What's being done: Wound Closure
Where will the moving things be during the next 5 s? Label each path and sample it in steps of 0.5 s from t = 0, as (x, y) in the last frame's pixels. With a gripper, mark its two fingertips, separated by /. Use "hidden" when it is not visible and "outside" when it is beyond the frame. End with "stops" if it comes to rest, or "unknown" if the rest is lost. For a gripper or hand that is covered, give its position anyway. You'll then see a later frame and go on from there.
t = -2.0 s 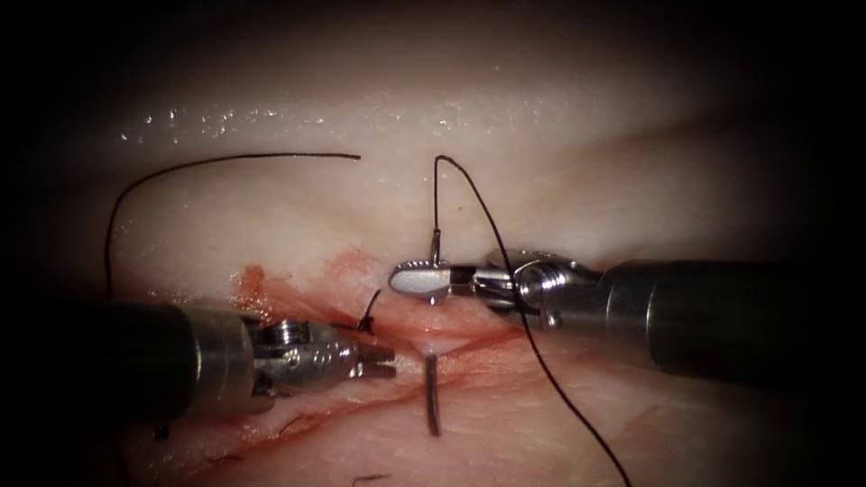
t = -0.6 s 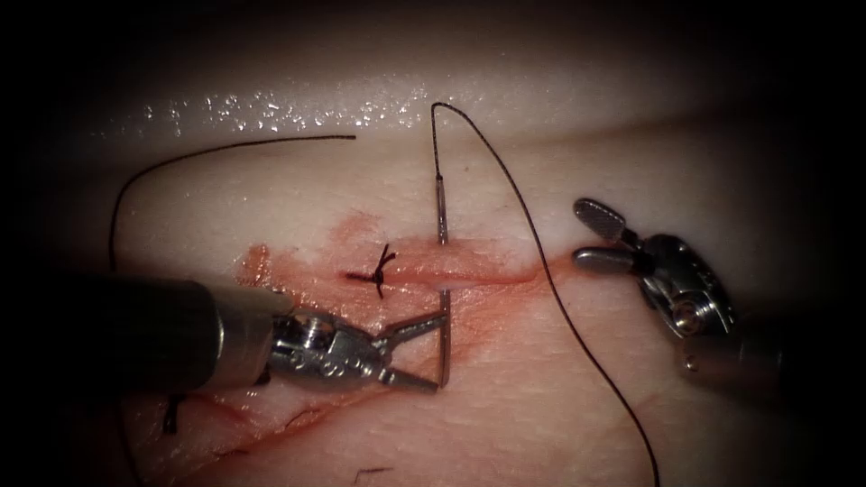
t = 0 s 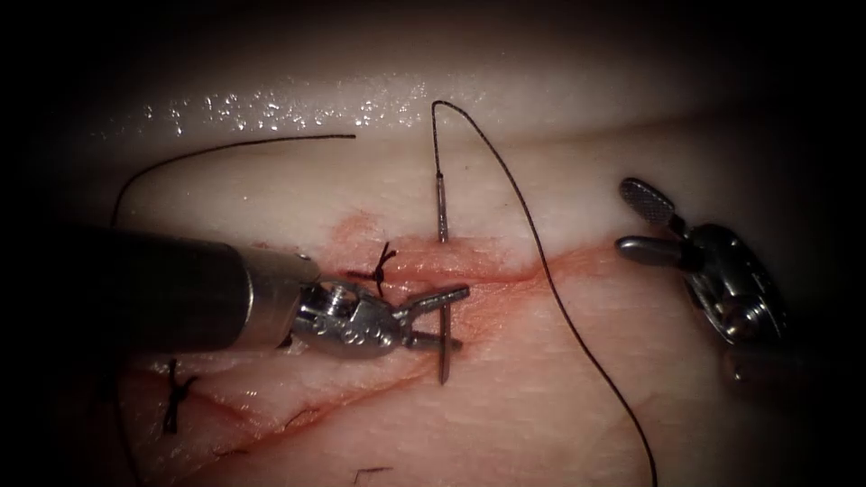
curved metal needle: (444, 279) (442, 269) (419, 337) (388, 371) (366, 270) (380, 164) (407, 222) (448, 250) (442, 279) (439, 287) (436, 296)
black suture thread: (369, 253) (349, 268) (344, 273) (332, 278) (320, 273) (332, 264) (347, 266) (345, 264) (341, 264) stops
left gripper: (470, 291)/(461, 345) (468, 308)/(470, 330) (441, 367)/(438, 394) (411, 395)/(407, 430) (398, 291)/(401, 333) (415, 186)/(425, 229) (434, 257)/(441, 292) (465, 304)/(468, 330) (464, 321)/(468, 344) (461, 326)/(465, 349) (458, 332)/(462, 353)
right gripper: (624, 183)/(616, 246) (610, 199)/(604, 291) (522, 300)/(520, 385) (475, 341)/(468, 419) (493, 328)/(477, 400) (549, 318)/(524, 388) (588, 258)/(560, 318) (532, 252)/(528, 264) (444, 203)/(434, 226) (420, 221)/(413, 238) (396, 239)/(391, 250)

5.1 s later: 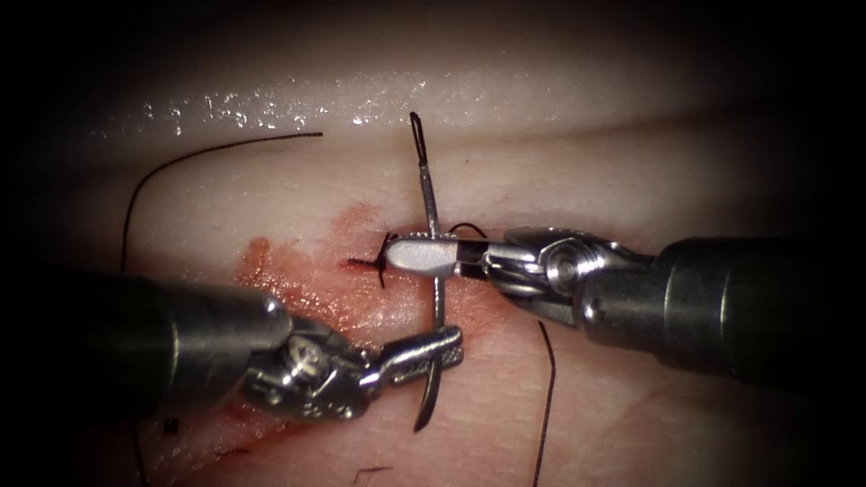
curved metal needle: (436, 298) (465, 294) (471, 300) (479, 281) (461, 256) (443, 230) (435, 225) (436, 223) (441, 221) (439, 226) (438, 228)
black suture thread: (336, 266) (337, 265) (334, 266) (330, 268) (317, 268) (303, 269) stops
left gripper: (457, 333)/(461, 354) (423, 285)/(440, 350) (426, 292)/(426, 304) (444, 261)/(444, 272) (433, 254)/(436, 285) (423, 246)/(429, 298) (420, 239)/(422, 292) (425, 276)/(426, 318) (434, 335)/(436, 363) stops
right gripper: (391, 242)/(387, 253) (426, 226)/(421, 241) (436, 218)/(430, 239) (440, 203)/(437, 233) (426, 178)/(421, 208) (411, 154)/(405, 184) (400, 162)/(394, 190) (401, 163)/(396, 190) (409, 156)/(403, 183) (398, 162)/(395, 189) (395, 158)/(394, 185)

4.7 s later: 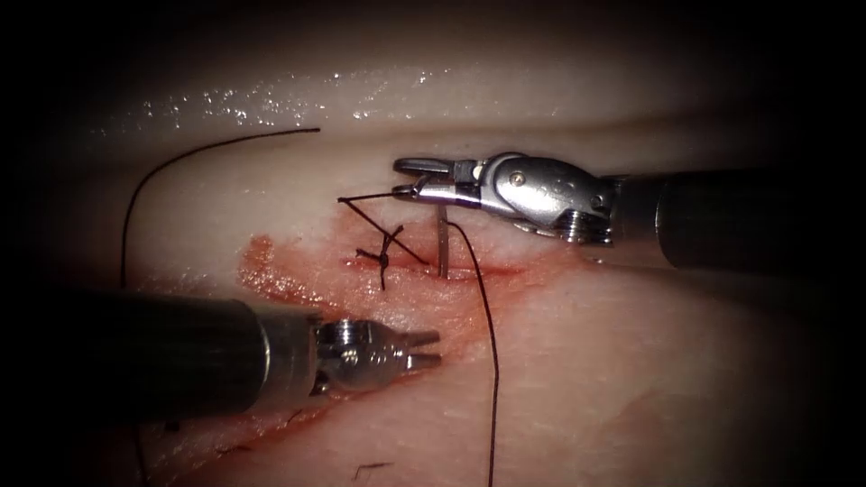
curved metal needle: (438, 229) (438, 228) (441, 235) (445, 232) (447, 241) (443, 268) (440, 295) (429, 322) (415, 348) (416, 325) (429, 268)
black suture thread: (302, 276) (303, 272) (305, 269) (320, 262) (330, 264) (334, 277) (337, 291) (319, 299) (286, 304) (278, 294) (285, 273)
left gripper: (440, 337)/(441, 360) (436, 338)/(438, 359) (434, 341)/(436, 361) (435, 347)/(436, 366) (432, 356)/(433, 373) (424, 369)/(425, 386) (416, 382)/(417, 399) (410, 386)/(412, 405) (406, 386)/(408, 405) (409, 361)/(410, 382) (417, 321)/(418, 346)
right gripper: (394, 165)/(392, 192) (396, 154)/(395, 180) (400, 155)/(398, 177) (406, 160)/(406, 177) (408, 177)/(408, 189) (405, 209)/(403, 219) (401, 241)/(398, 249) (390, 279)/(387, 286) (374, 319)/(370, 327) (432, 287)/(424, 308) (538, 206)/(525, 249)

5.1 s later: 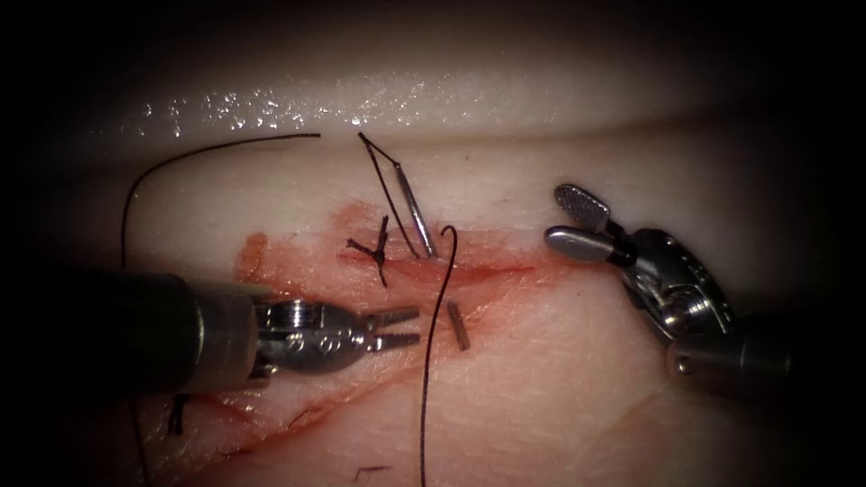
curved metal needle: (432, 257) (433, 252) (431, 253) (435, 312) (437, 423) (380, 403) (282, 260) (238, 173) (255, 172) (270, 202) (271, 220)
black suture thread: (287, 269) (287, 269) (289, 269) (294, 278) (299, 298) (284, 296) (270, 273) (265, 261) (290, 250) (308, 255) (313, 269)
left gripper: (418, 313)/(419, 338) (460, 302)/(464, 354) (467, 294)/(472, 335) (472, 352)/(474, 379) (457, 457)/(454, 475) (385, 437)/(381, 445) (284, 311)/(288, 339) (196, 224)/(207, 264) (192, 218)/(204, 258) (217, 248)/(226, 282) (223, 262)/(233, 294)
right gripper: (559, 189)/(545, 237) (587, 183)/(571, 233) (576, 190)/(559, 242) (561, 195)/(543, 248) (540, 205)/(525, 257) (513, 222)/(504, 274) (484, 243)/(473, 303) (456, 250)/(435, 320) (448, 246)/(417, 316) (433, 261)/(415, 295) (413, 287)/(403, 317)

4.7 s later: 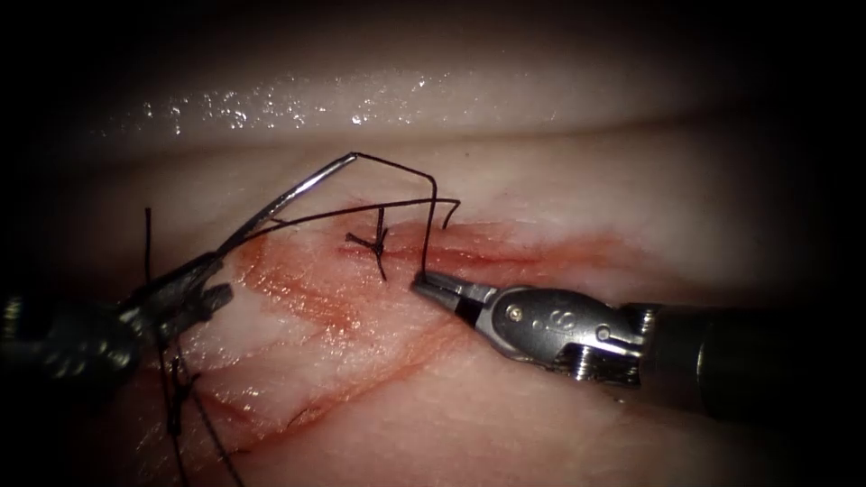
curved metal needle: (271, 214) (271, 224) (271, 234) (271, 245) (245, 192) (219, 139) (211, 157) (213, 189) (234, 205) (231, 210) (221, 205)
black suture thread: (310, 262) (315, 274) (320, 286) (325, 298) (350, 284) (375, 271) (383, 275) (385, 287) (379, 316) (373, 343) (381, 355)
left gripper: (221, 258)/(230, 292) (225, 264)/(235, 295) (230, 269)/(239, 298) (234, 275)/(244, 302) (214, 227)/(226, 251) (194, 180)/(208, 201) (183, 202)/(198, 223) (179, 236)/(195, 256) (196, 246)/(212, 267) (189, 246)/(204, 267) (176, 241)/(190, 262)
right gripper: (421, 273)/(414, 284) (409, 297)/(395, 340) (396, 320)/(376, 395) (384, 344)/(357, 450) (425, 338)/(395, 439) (467, 333)/(432, 428) (472, 294)/(442, 378) (460, 275)/(438, 340) (415, 364)/(406, 390) outside (419, 417)/(395, 485)

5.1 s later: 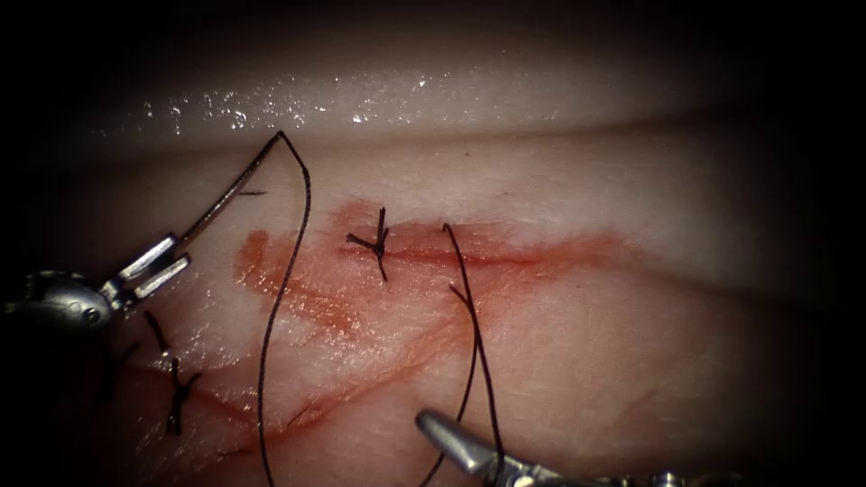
curved metal needle: (219, 203) (154, 178) (115, 160) (119, 162) (135, 167) (145, 170) (152, 170) (154, 172) stops
black suture thread: (387, 353) (358, 345) (340, 340) (334, 341) (329, 347) (333, 350) (356, 348) (341, 332) (327, 317) (315, 305) (323, 298)
left gripper: (175, 239)/(188, 261) (113, 213)/(128, 232) (77, 196)/(93, 212) (80, 199)/(97, 214) (95, 205)/(112, 221) (106, 208)/(122, 226) (111, 211)/(126, 227) (114, 212)/(129, 229) (118, 213)/(133, 231) stops
right gripper: (419, 417)/(395, 485) (453, 336)/(427, 410) (470, 260)/(445, 333) (447, 311)/(441, 325) (358, 410)/(347, 422) (374, 418)/(352, 485) (476, 313)/(453, 395) outside outside outside (314, 457)/(298, 485)

